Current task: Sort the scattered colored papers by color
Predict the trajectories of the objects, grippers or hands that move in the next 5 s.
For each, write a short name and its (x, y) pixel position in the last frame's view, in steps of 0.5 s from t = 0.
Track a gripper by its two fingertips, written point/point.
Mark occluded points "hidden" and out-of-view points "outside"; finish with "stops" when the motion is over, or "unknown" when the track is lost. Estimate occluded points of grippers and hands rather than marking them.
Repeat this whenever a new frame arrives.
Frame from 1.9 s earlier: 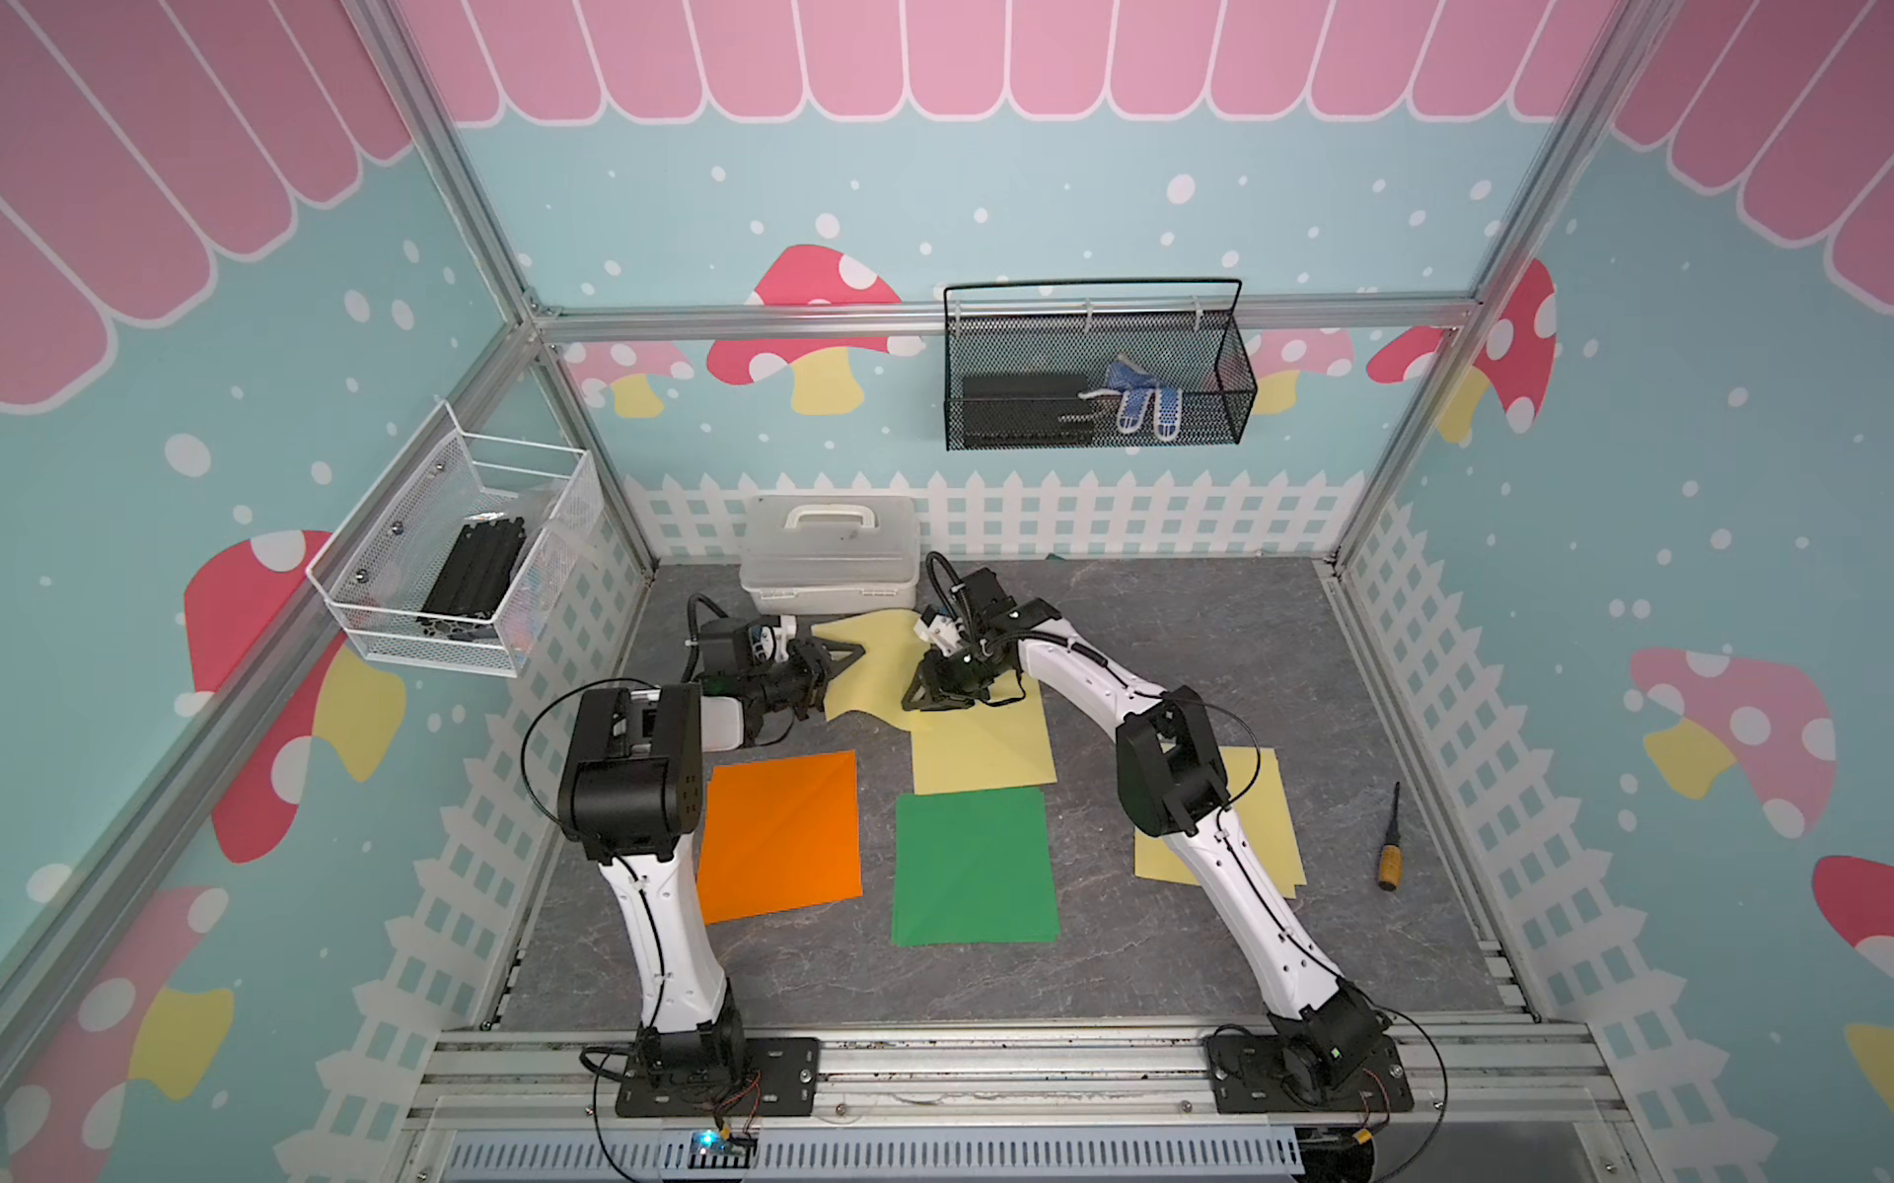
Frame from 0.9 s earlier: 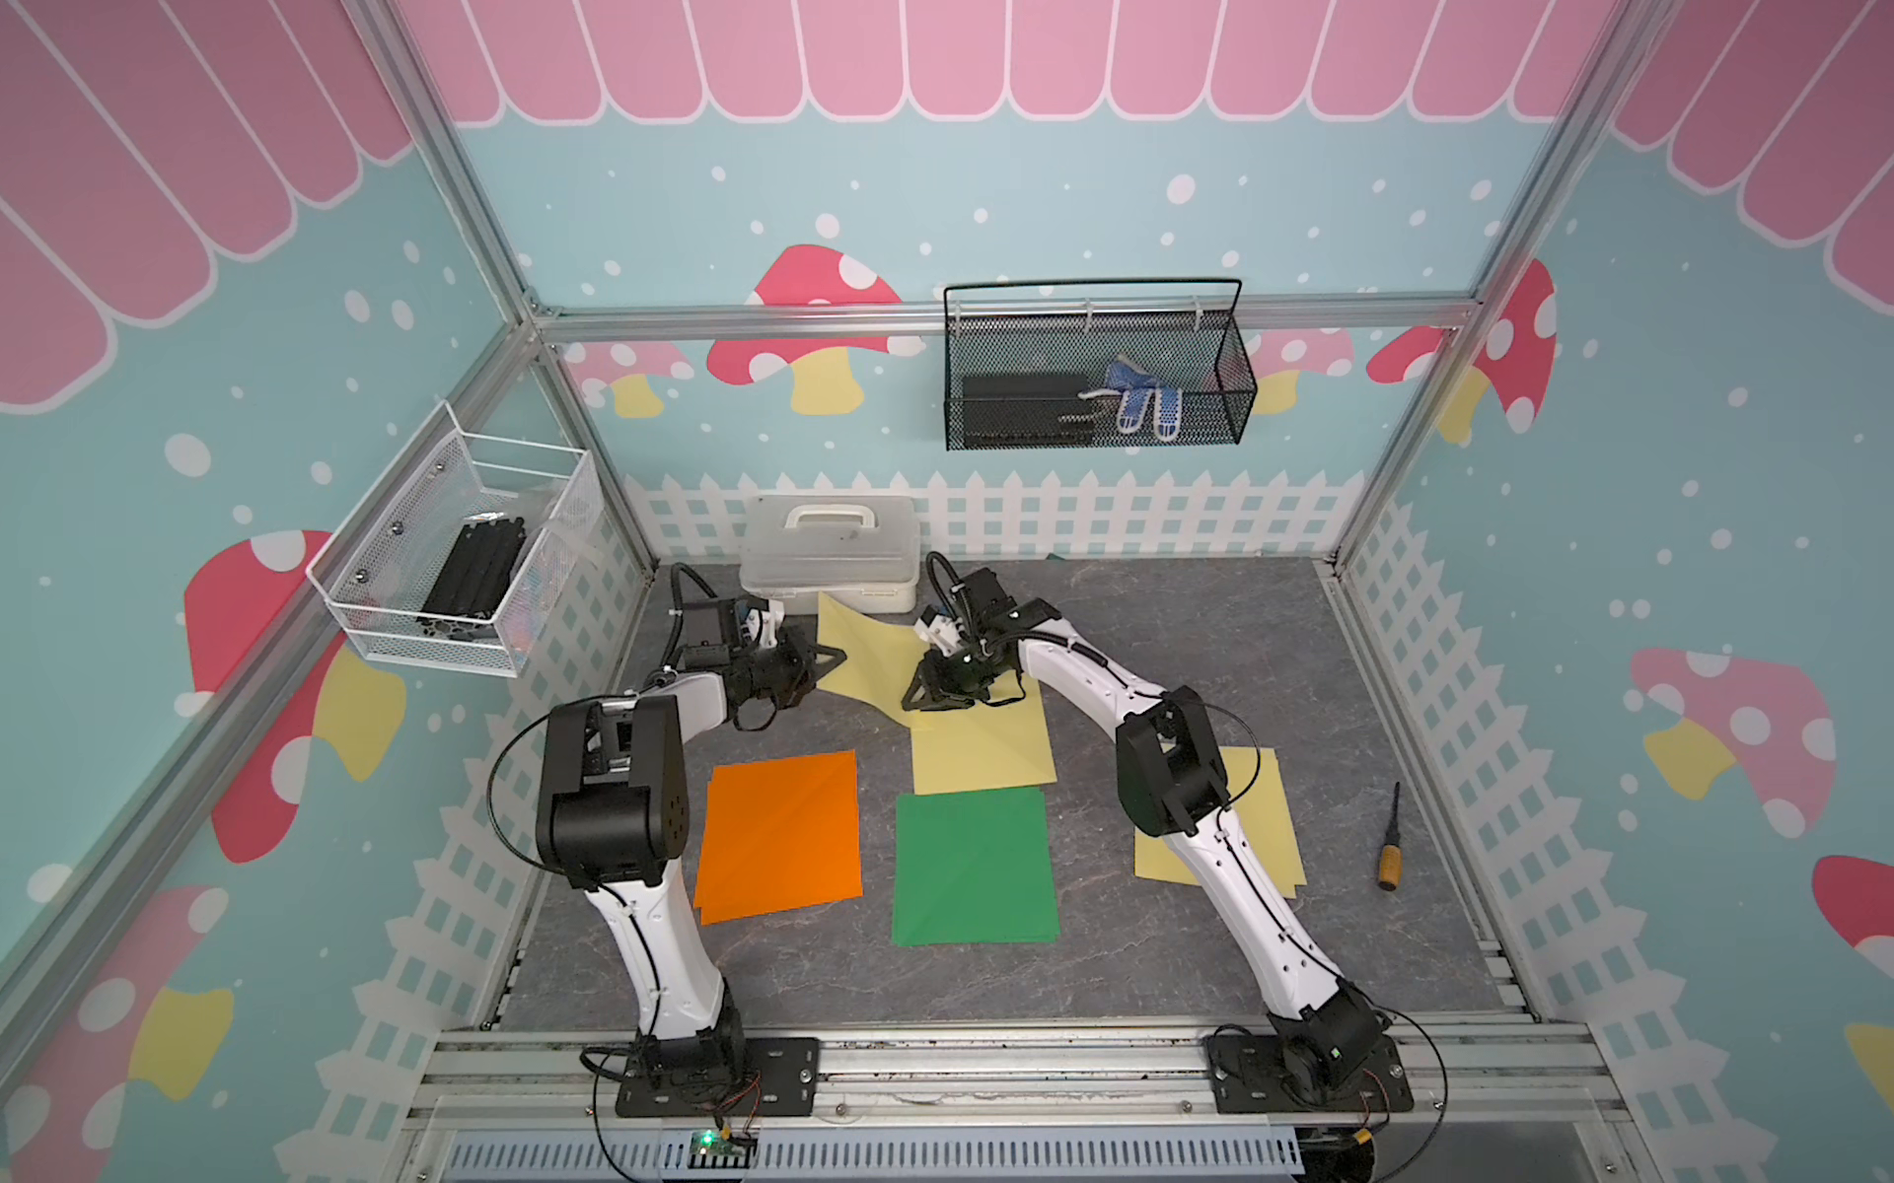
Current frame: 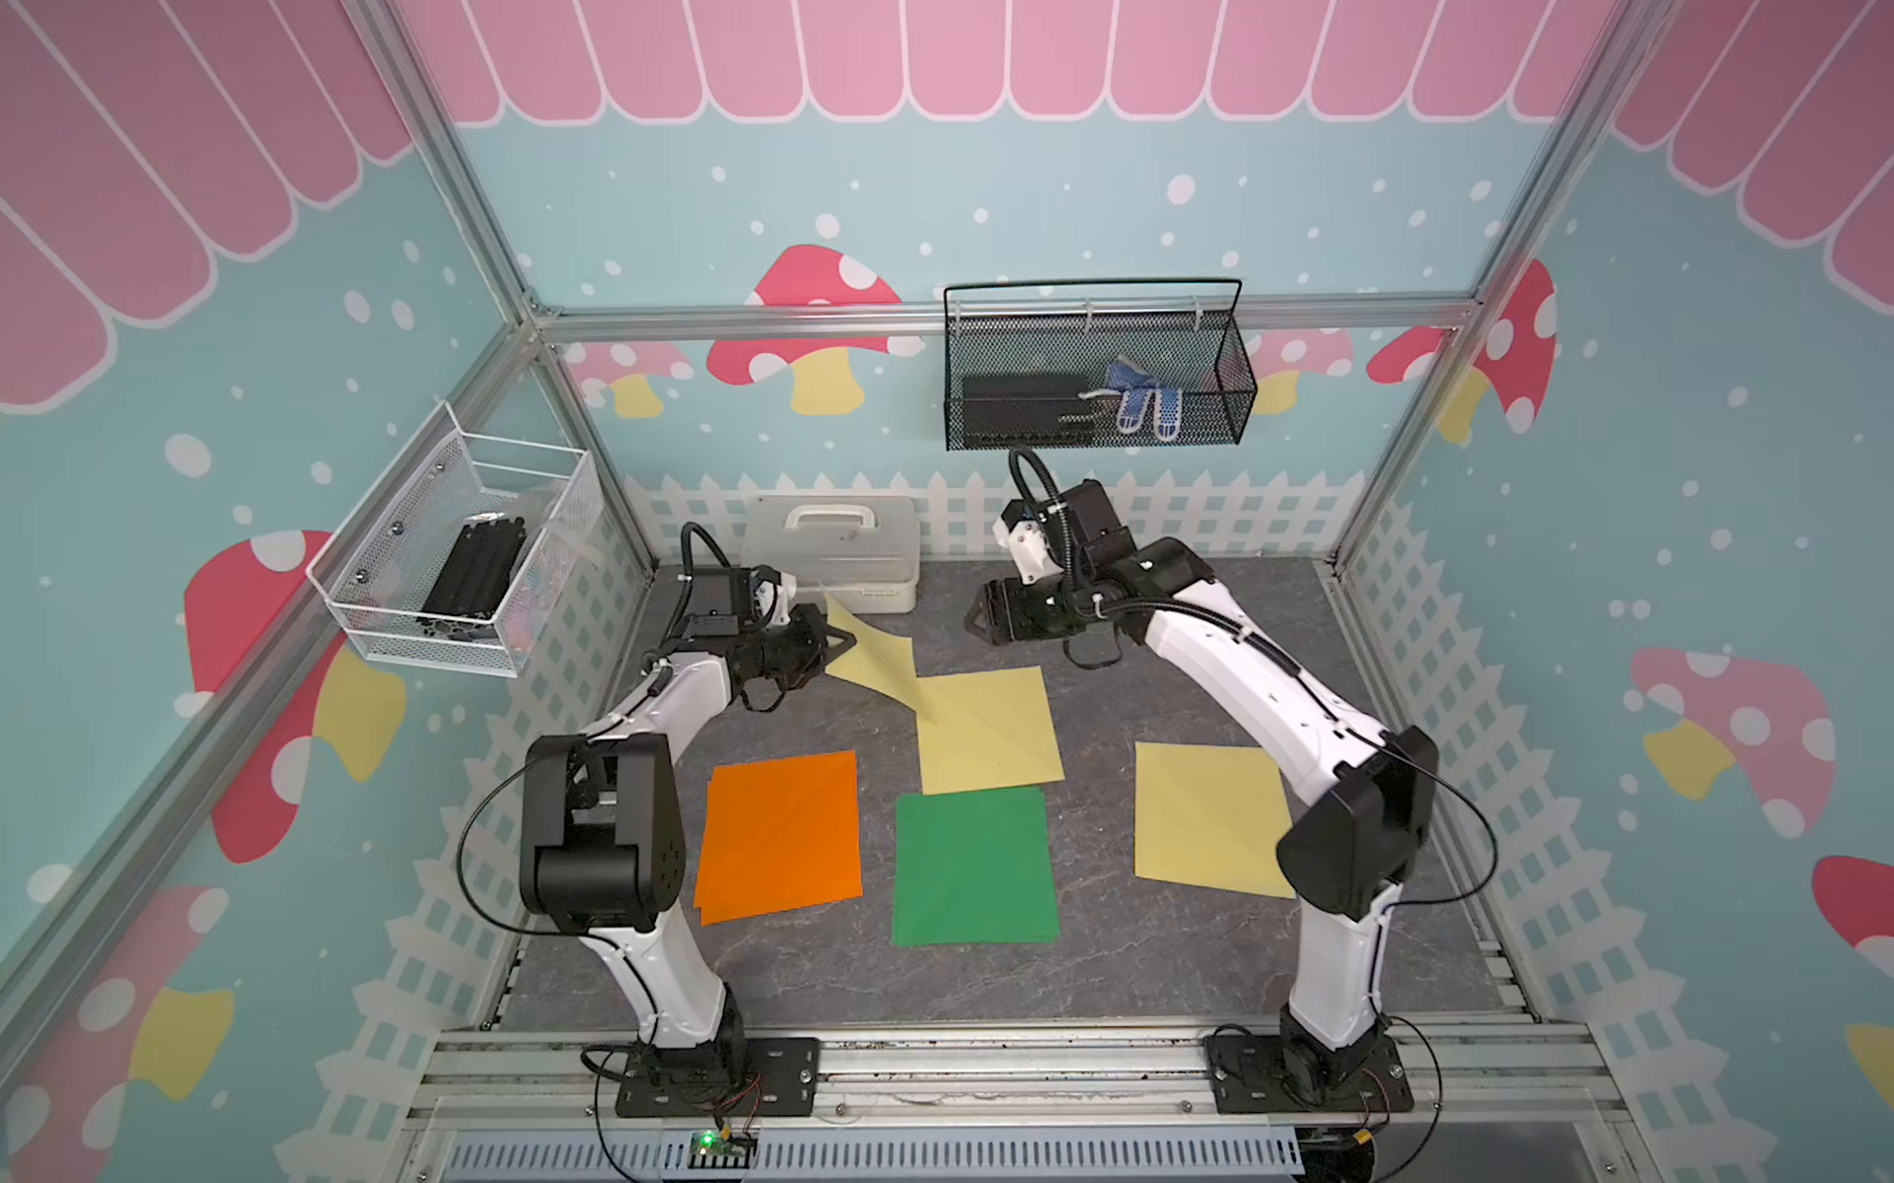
yellow paper sheet: (870, 657) (1007, 652) (1148, 660) (1212, 738) (1258, 803) (1231, 810) (1224, 810) stops
robot's left gripper: (853, 641)/(854, 640) (959, 596)/(960, 595) (1147, 630)/(1148, 629) (1259, 653)/(1260, 652) (1213, 780)/(1214, 779) (1192, 798)/(1193, 797) (1178, 806)/(1179, 805) (1170, 809)/(1171, 808) (1169, 824)/(1178, 814) (1168, 838)/(1184, 822) (1117, 797)/(1138, 782)
robot's right gripper: (968, 623)/(1012, 618) (1102, 654)/(1160, 652) (1197, 646)/(1273, 648) (1198, 652)/(1276, 655) (1191, 663)/(1267, 665) (1181, 673)/(1255, 675) (1174, 675)/(1247, 677) (1169, 676)/(1241, 678) (1165, 677)/(1237, 680) (1164, 680)/(1234, 683) (1153, 684)/(1219, 689)

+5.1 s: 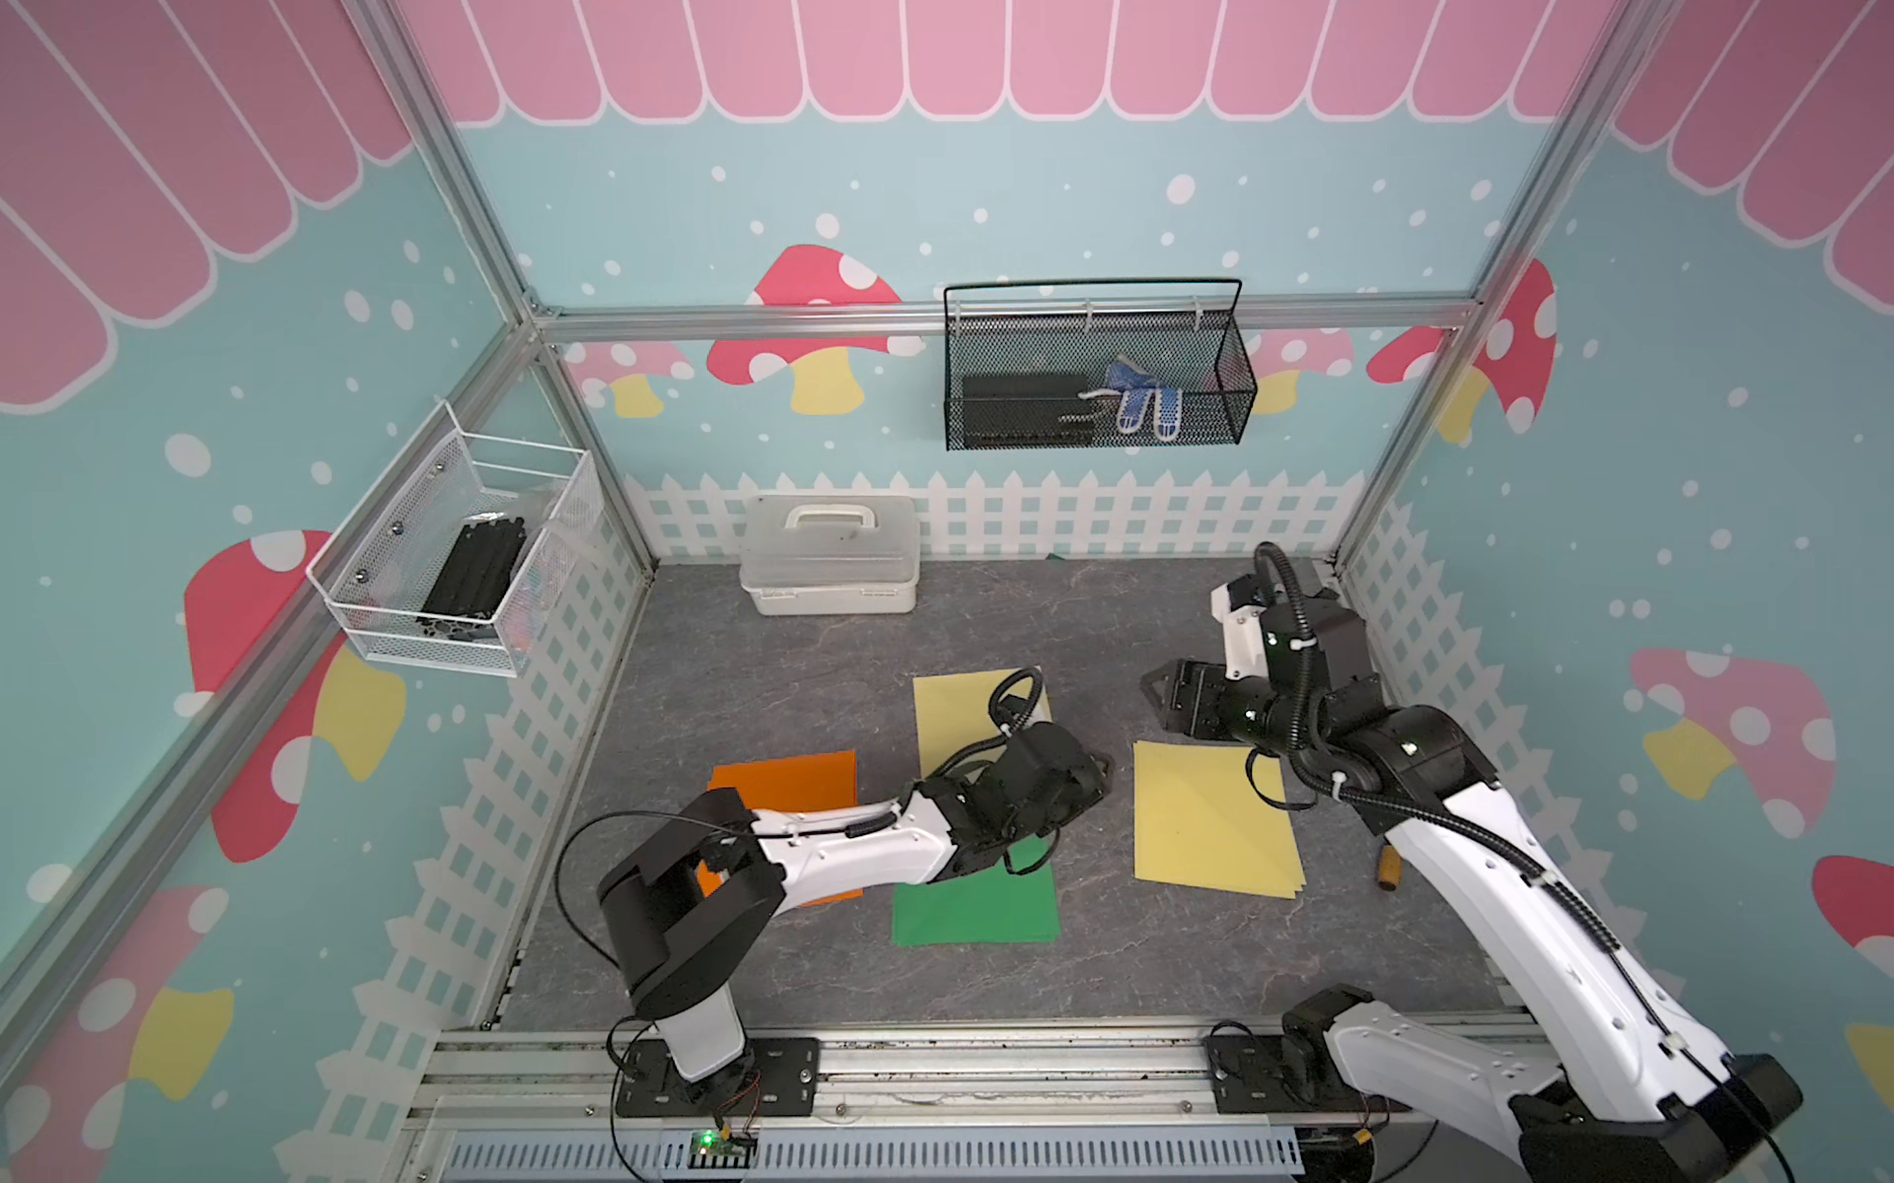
robot's left gripper: (1091, 778)/(1113, 762) (915, 689)/(938, 666) (903, 716)/(926, 693) (905, 738)/(930, 717) (926, 735)/(951, 715) (939, 732)/(963, 713) (919, 730)/(942, 708) (896, 732)/(922, 710) (890, 737)/(916, 715) (893, 742)/(919, 720) (916, 732)/(942, 711)
robot's right gripper: (1144, 682)/(1197, 686) (1041, 681)/(1077, 686) (1024, 713)/(1058, 716) (1022, 718)/(1058, 722) (1019, 715)/(1054, 719) (1015, 713)/(1050, 717) (1014, 713)/(1048, 717) (1018, 714)/(1049, 716) (1009, 723)/(1039, 722) stops

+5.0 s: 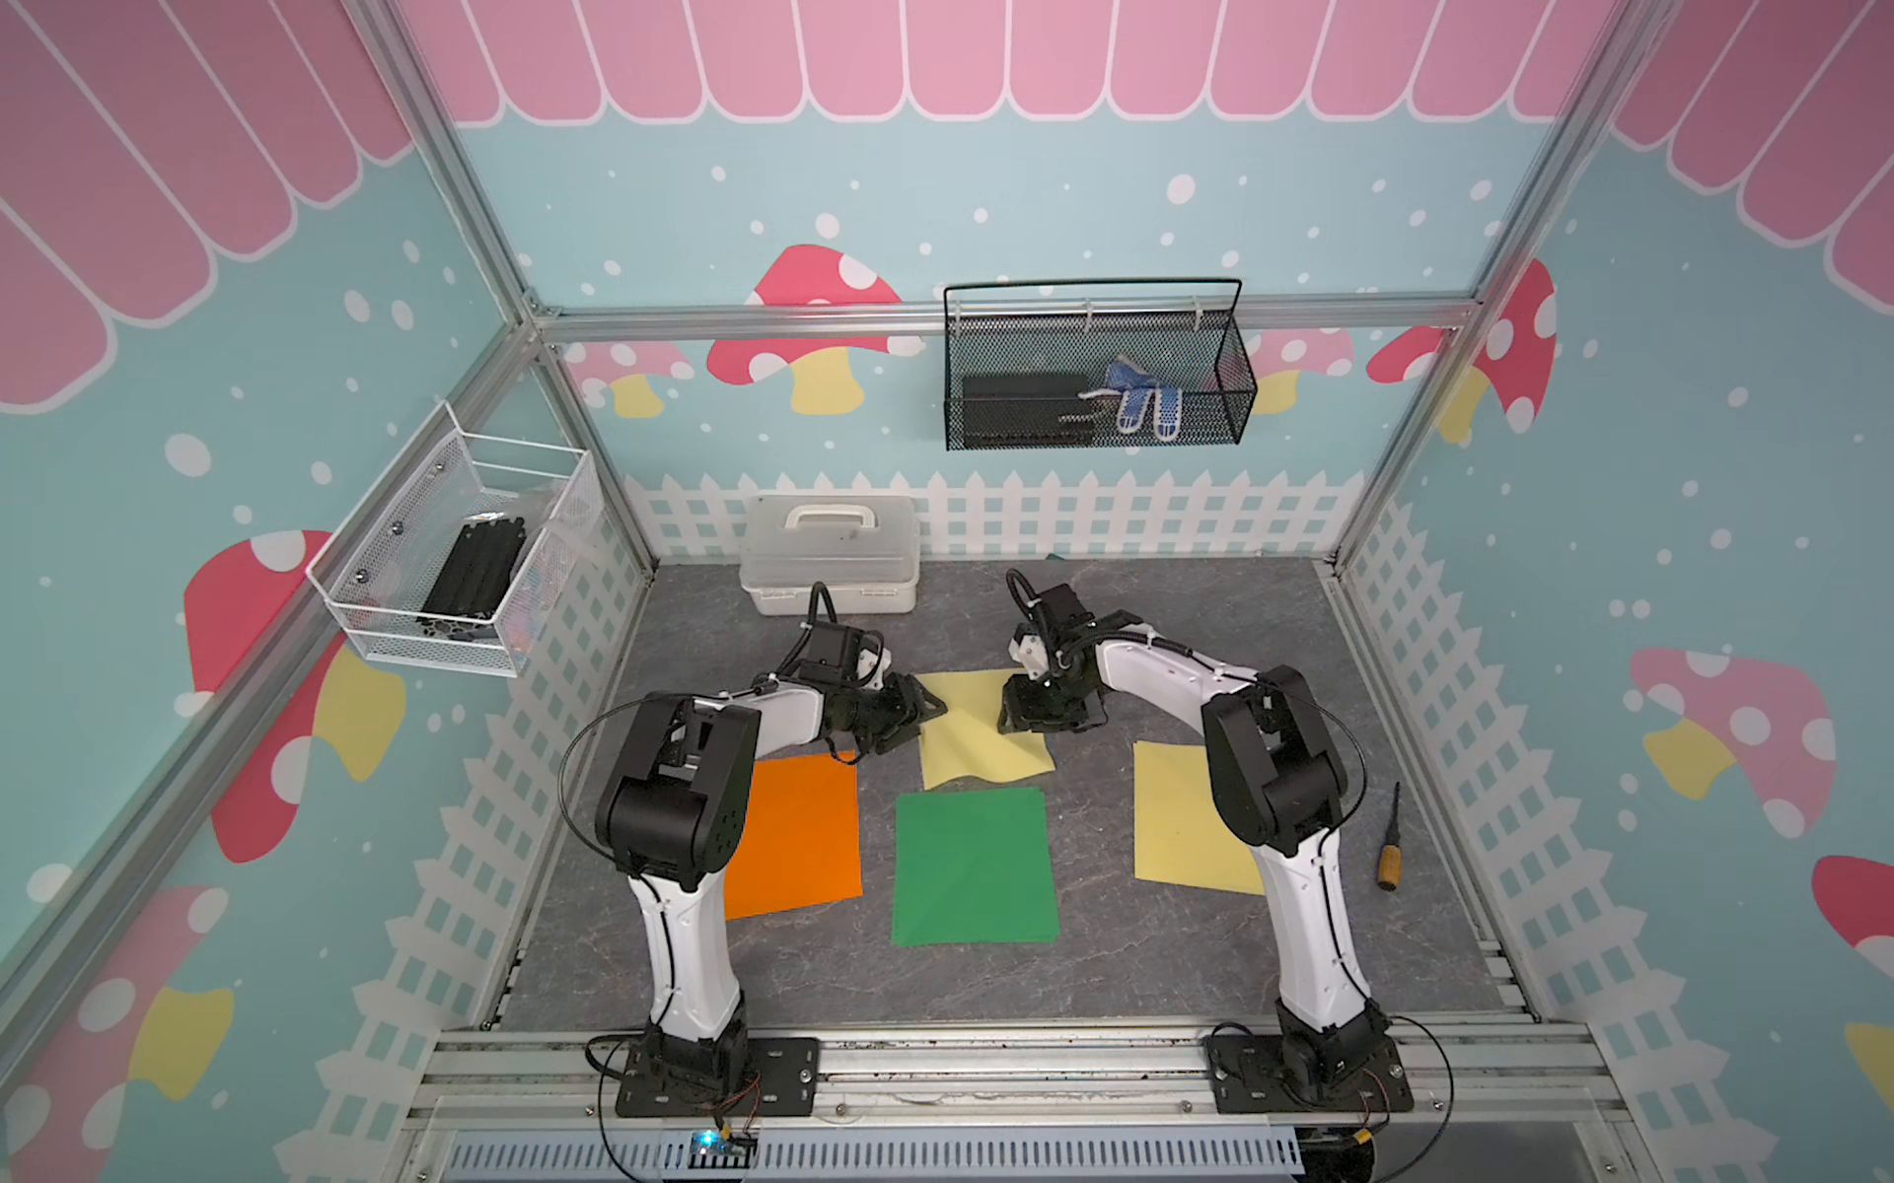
yellow paper sheet: (980, 725) (985, 717) (988, 710) (989, 709) (991, 692) (980, 686) (975, 680) (978, 667) (1038, 680) (1182, 732) (1225, 799)
robot's left gripper: (919, 731)/(945, 710) (938, 721)/(962, 701) (955, 709)/(970, 686) (942, 702)/(956, 677) (940, 705)/(951, 679) (945, 685)/(948, 665) (948, 670)/(948, 670) (948, 662)/(948, 661) (1011, 624)/(1011, 623) (1183, 674)/(1183, 674) (1196, 759)/(1197, 759)
robot's right gripper: (1000, 728)/(1029, 728) (996, 726)/(1025, 726) (995, 726)/(1023, 726) (997, 726)/(1021, 726) (991, 709)/(1014, 710) (976, 696)/(997, 699) (974, 694)/(997, 698) (984, 679)/(1029, 681) (1072, 635)/(1138, 630) (1174, 640)/(1258, 639) (1188, 672)/(1273, 672)

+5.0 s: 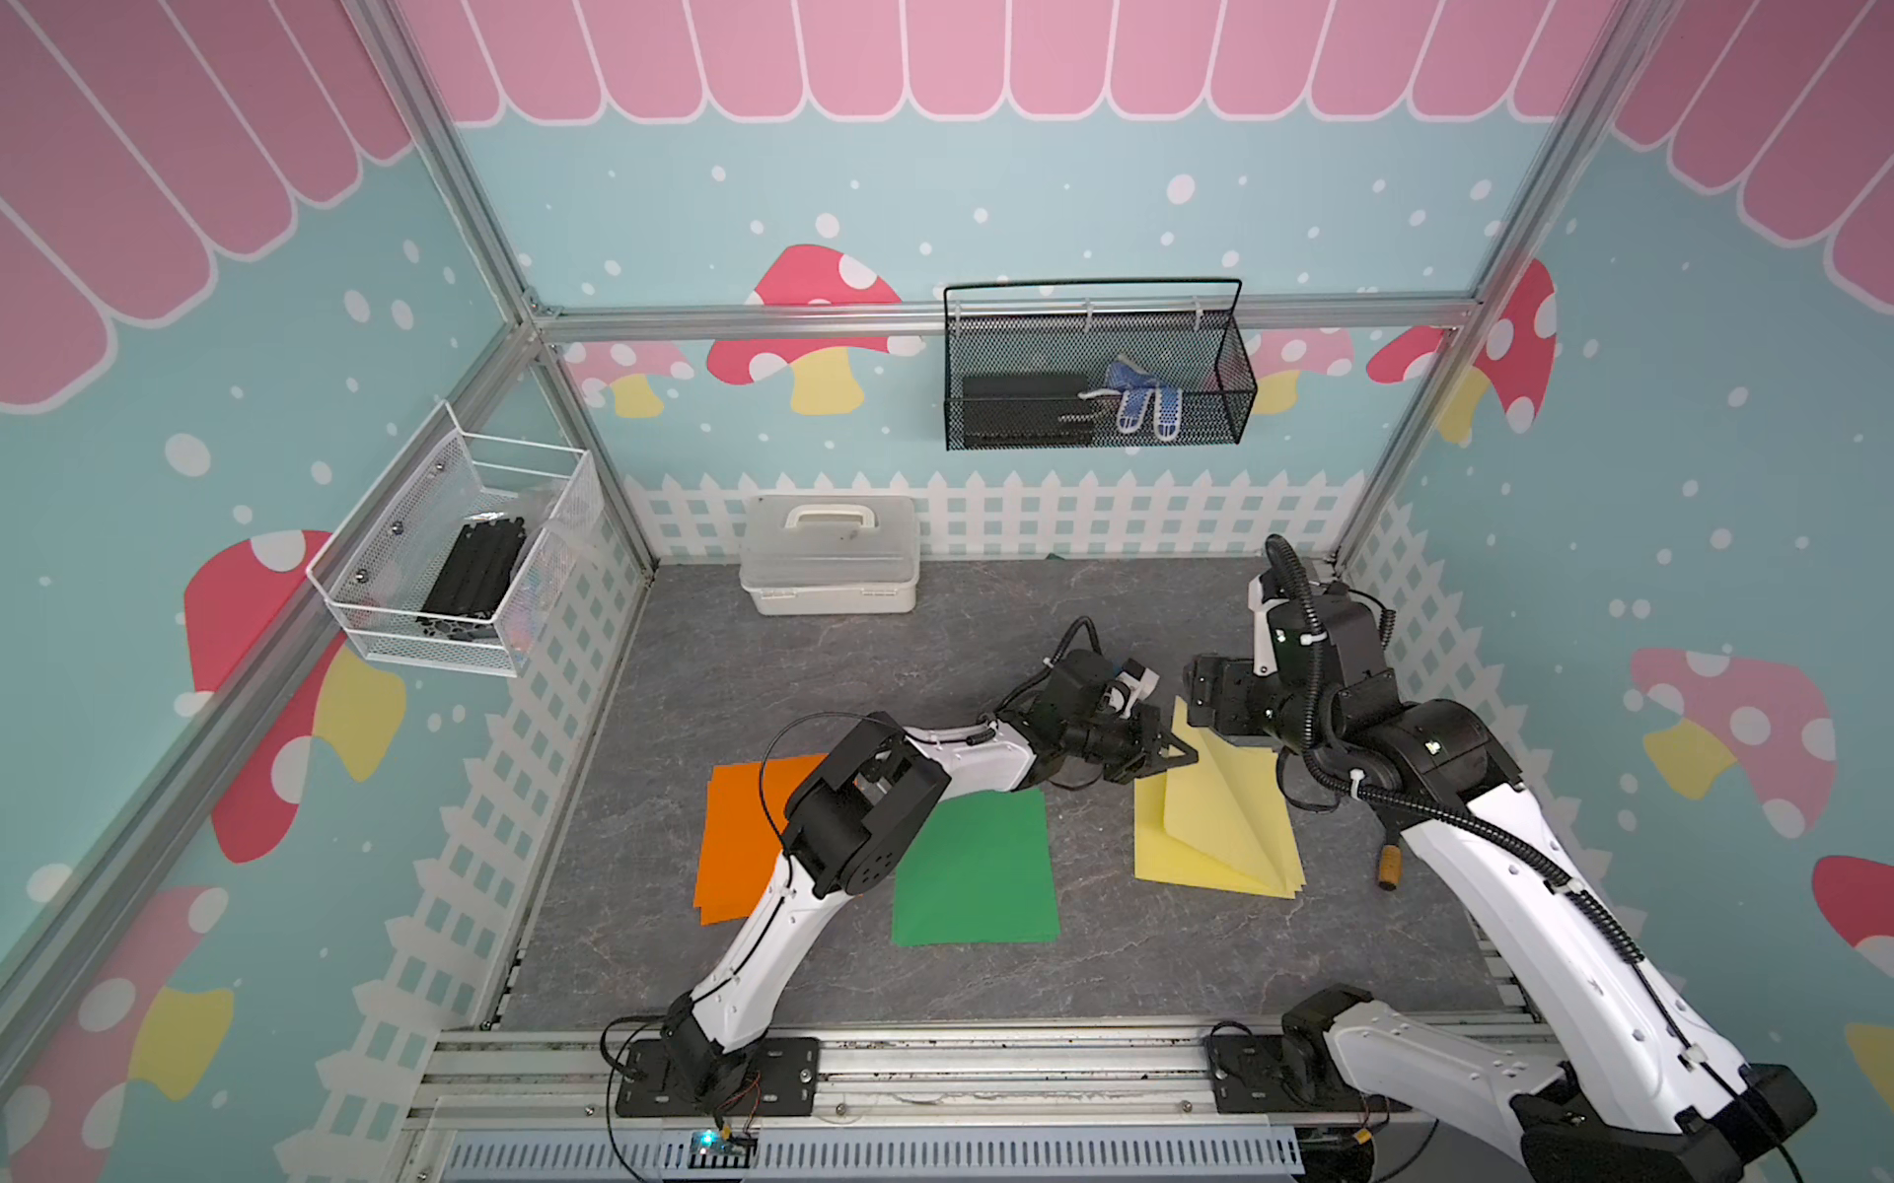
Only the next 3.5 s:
robot's left gripper: (1196, 759)/(1197, 759) (1185, 769)/(1186, 768) (1171, 791)/(1177, 786) (1144, 797)/(1173, 779) (1055, 739)/(1122, 727) (725, 693)/(799, 674) (703, 722)/(774, 703) (715, 710)/(786, 696)
robot's right gripper: (1188, 672)/(1273, 672) (1182, 678)/(1264, 679) (1180, 679)/(1263, 681) (1174, 681)/(1255, 683) (1161, 688)/(1244, 690) (1161, 725)/(1237, 714) (1222, 715)/(1299, 714) (1223, 737)/(1294, 738)

